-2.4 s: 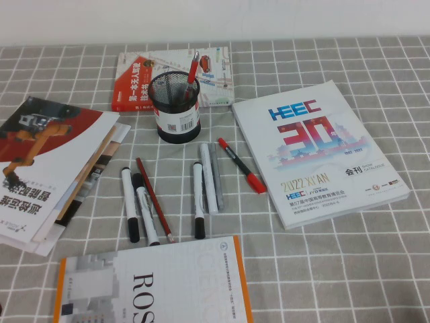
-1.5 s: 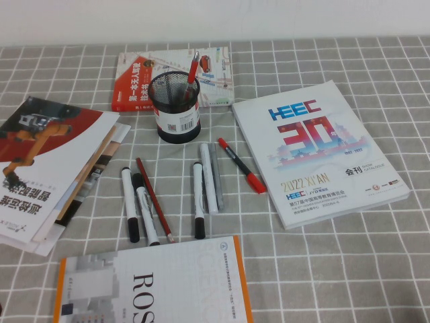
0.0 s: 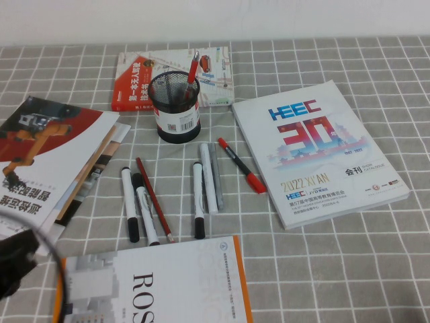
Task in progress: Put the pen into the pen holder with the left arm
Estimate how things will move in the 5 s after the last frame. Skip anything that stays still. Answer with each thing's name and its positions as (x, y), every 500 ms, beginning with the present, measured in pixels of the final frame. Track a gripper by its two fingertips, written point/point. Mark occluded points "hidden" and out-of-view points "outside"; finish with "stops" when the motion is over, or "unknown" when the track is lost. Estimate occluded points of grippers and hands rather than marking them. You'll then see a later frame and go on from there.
white marker with black cap: (130, 205) (130, 205) (130, 205) (130, 205) (130, 205) (129, 205) (126, 206) (125, 154) (124, 89) (124, 24) (155, 37)
robot's left gripper: (25, 241)/(25, 241) (81, 221)/(81, 221) (149, 195)/(149, 195) (164, 187)/(164, 187) (137, 192)/(149, 194) (118, 203)/(135, 203) (120, 202)/(137, 202) (123, 201)/(130, 202) (110, 122)/(118, 123) (126, 38)/(134, 39) (164, 29)/(171, 30)

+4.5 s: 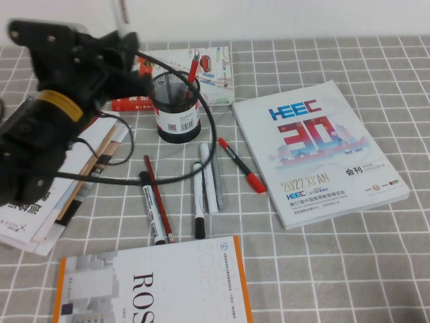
white marker with black cap: (124, 24) (155, 37) (175, 52) (177, 70) (177, 84) (178, 90) stops
robot's left gripper: (126, 38)/(134, 39) (164, 29)/(171, 30) (174, 63)/(180, 64) (177, 71)/(184, 72) (174, 72)/(188, 76) (165, 12)/(170, 14) (125, 8)/(126, 8) outside outside (2, 256)/(2, 256) outside

